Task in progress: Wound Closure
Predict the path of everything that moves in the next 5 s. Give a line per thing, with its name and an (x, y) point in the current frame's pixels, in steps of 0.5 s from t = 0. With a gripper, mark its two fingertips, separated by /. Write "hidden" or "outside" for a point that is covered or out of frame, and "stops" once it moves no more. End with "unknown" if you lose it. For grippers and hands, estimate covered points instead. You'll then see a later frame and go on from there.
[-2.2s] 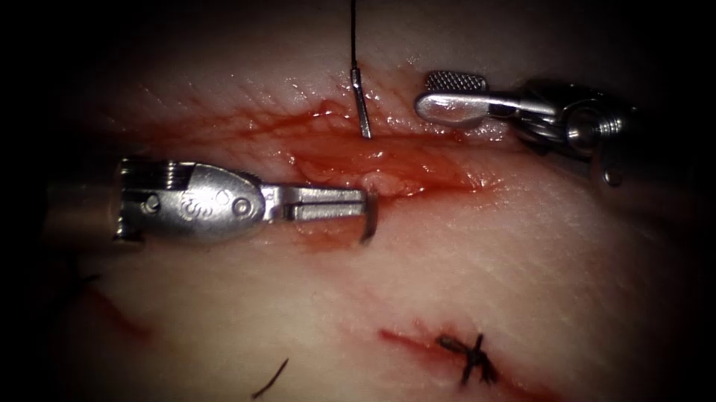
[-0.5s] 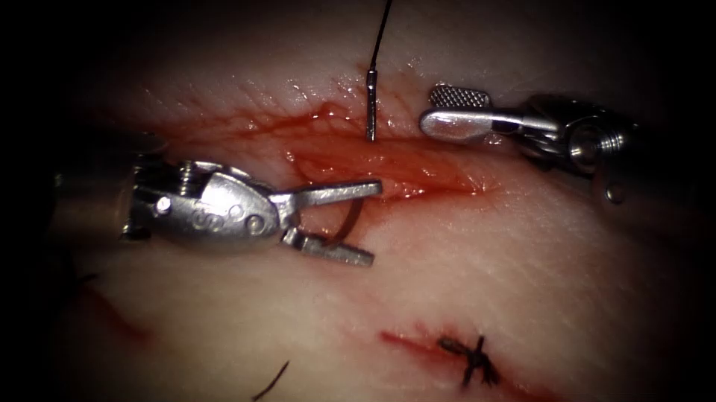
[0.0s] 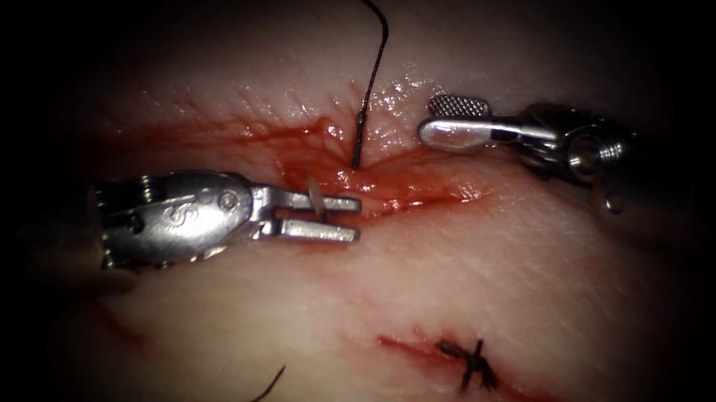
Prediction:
curved suture needle: (341, 199) (305, 246) (277, 250) (291, 119) (350, 144) (386, 161) (389, 166) (408, 153) (422, 142) (414, 152) (406, 162)
black suture thread: (376, 54) (360, 77) (349, 94) (358, 90) (368, 91) (374, 92) (375, 94) (379, 90) (382, 85) stops
left gripper: (360, 204)/(358, 234) (323, 262)/(318, 296) (296, 274)/(290, 312) (317, 147)/(318, 187) (376, 186)/(377, 222) (412, 213)/(413, 247) (417, 221)/(417, 256) (356, 185)/(361, 290) (301, 148)/(309, 300) (321, 156)/(324, 247) (341, 163)/(340, 195)
right gripper: (428, 104)/(418, 133) (436, 109)/(425, 138) (451, 112)/(442, 138) (479, 109)/(475, 126) (428, 111)/(417, 139) (388, 116)/(376, 144) (367, 125)/(358, 137) (376, 115)/(371, 121) (393, 100)/(389, 108) (387, 95)/(382, 108) (382, 90)/(374, 108)

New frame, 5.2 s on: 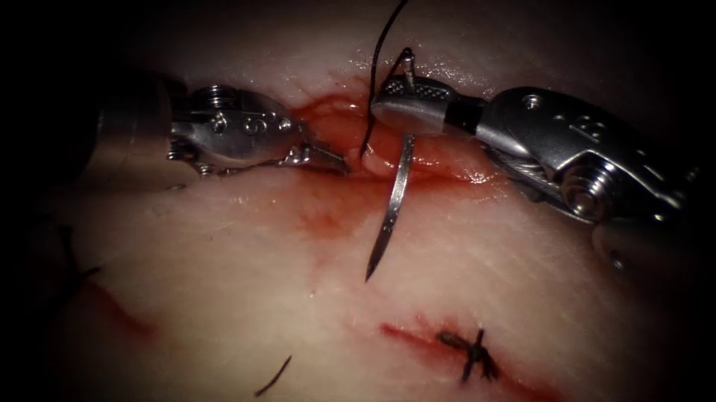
curved suture needle: (403, 166) (386, 160) (368, 154) (354, 150) (352, 152) (348, 152) (343, 151) (338, 149) (333, 149) (328, 149) (326, 152)
black suture thread: (377, 82) (374, 84) (371, 86) (369, 87) (368, 89) (366, 90) (364, 91) (362, 92) (360, 94) stops
left gripper: (349, 166)/(346, 174) (344, 173)/(335, 189) (339, 179)/(325, 204) (331, 186)/(316, 218) (315, 197)/(311, 230) (305, 212)/(307, 243) (303, 233)/(305, 257) (301, 248)/(303, 268) (300, 254)/(304, 272) (298, 260)/(305, 276) (299, 266)/(307, 281)
right gripper: (379, 88)/(371, 108) (365, 79)/(355, 100) (350, 69)/(338, 91) (339, 61)/(324, 83) (338, 58)/(323, 82) (337, 55)/(321, 80) (336, 52)/(319, 74) (331, 56)/(315, 75) (322, 69)/(309, 84) (313, 82)/(303, 94) (309, 98)/(302, 106)

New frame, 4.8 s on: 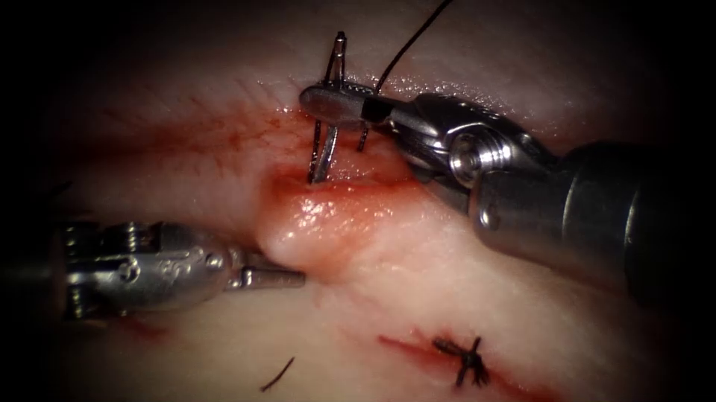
curved suture needle: (324, 148) (324, 155) (300, 165) (300, 162) (308, 156) (313, 152) (318, 147) (319, 144) (303, 151) (288, 162) (272, 194)
black suture thread: (357, 96) (360, 100) (355, 99) (356, 89) (358, 81) (359, 82) (360, 84) (362, 85) (367, 86) (370, 90) (369, 98)
left gripper: (298, 264)/(305, 279) (300, 268)/(307, 283) (301, 268)/(304, 281) (290, 260)/(292, 273) (282, 246)/(283, 261) (295, 218)/(295, 239) (308, 191)/(306, 216) (315, 168)/(312, 197) (301, 163)/(297, 194) (287, 167)/(283, 197) (273, 205)/(268, 237)
right gripper: (308, 90)/(300, 99) (308, 106)/(302, 113) (273, 123)/(268, 129) (277, 109)/(271, 106) (297, 96)/(290, 82) (333, 115)/(327, 104) (369, 134)/(364, 126) (390, 151)/(387, 156) (356, 163)/(352, 223) (318, 167)/(312, 269) (313, 168)/(293, 262)

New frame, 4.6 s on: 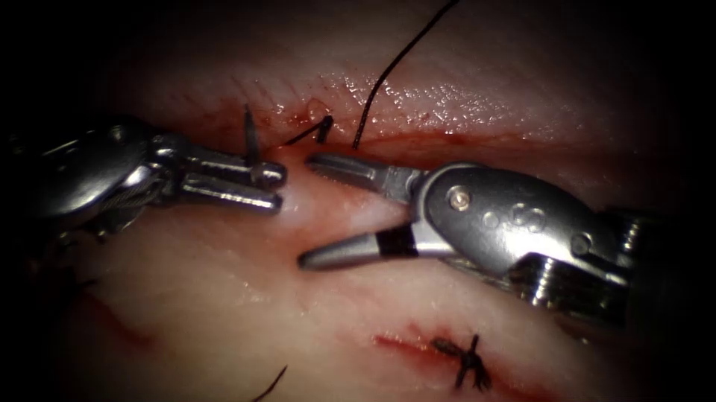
curved suture needle: (284, 168) (269, 200) (236, 254) (181, 324) (196, 365) (205, 361) (217, 344) (179, 322) (171, 318) (172, 328) (186, 337)
black suture thread: (369, 94) (368, 99) (367, 109) (362, 138) (362, 143) (378, 132) (389, 124) (381, 139) (375, 141) stops
left gripper: (284, 174)/(281, 203) (270, 213)/(265, 246) (229, 258)/(220, 295) (167, 329)/(155, 367) (162, 383)/(150, 401) (185, 383)/(173, 401) (217, 367)/(206, 401) outside outside outside outside
right gripper: (307, 162)/(299, 261) (315, 170)/(291, 263) (327, 173)/(297, 262) (332, 158)/(318, 251) (295, 147)/(277, 242) (292, 174)/(277, 260) (294, 195)/(281, 277) (306, 191)/(289, 270) (294, 181)/(275, 264) (296, 166)/(277, 243) (286, 183)/(283, 195)

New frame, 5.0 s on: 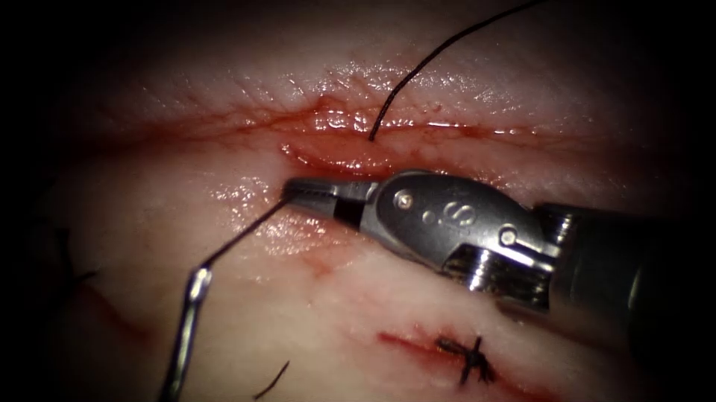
curved suture needle: (186, 337) (174, 274) (147, 266) (77, 211) (64, 190) (76, 177) (101, 159) (103, 149) (87, 146) (87, 145) (97, 145)
black suture thread: (371, 138) (347, 142) (315, 177) (300, 171) (299, 168) (308, 169) (299, 198) (291, 209) (288, 203) (287, 206) (289, 214)
left gripper: outside (145, 322)/(145, 377) (146, 299)/(153, 348) (80, 244)/(83, 273) (68, 227)/(72, 249) (78, 215)/(81, 235) (104, 190)/(111, 217) (107, 179)/(114, 206) (91, 179)/(96, 198) (91, 179)/(95, 197) (101, 181)/(105, 199)
right gripper: (286, 183)/(283, 195) (307, 226)/(302, 243) (238, 316)/(233, 336) (309, 221)/(287, 318) (305, 153)/(280, 250) (297, 185)/(289, 217) (279, 326)/(275, 339) (295, 318)/(283, 356) (334, 194)/(310, 279) outside outside

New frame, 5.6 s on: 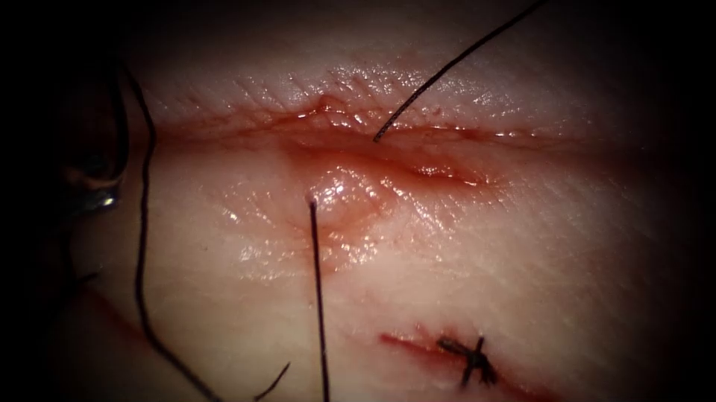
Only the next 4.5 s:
black suture thread: (291, 223) (287, 225) (284, 226) (287, 223) (300, 213) (313, 204) (309, 199) (314, 194) stops
left gripper: (113, 182)/(117, 201) (111, 181)/(115, 198) (110, 179)/(113, 196) (111, 178)/(114, 194) (116, 177)/(119, 192) (122, 176)/(124, 191) (123, 177)/(125, 193) (125, 179)/(126, 195) stops
right gripper: outside outside outside (305, 152)/(286, 249) outside outside (338, 294)/(311, 401) (330, 195)/(307, 302) (328, 192)/(313, 272) (331, 268)/(325, 306)

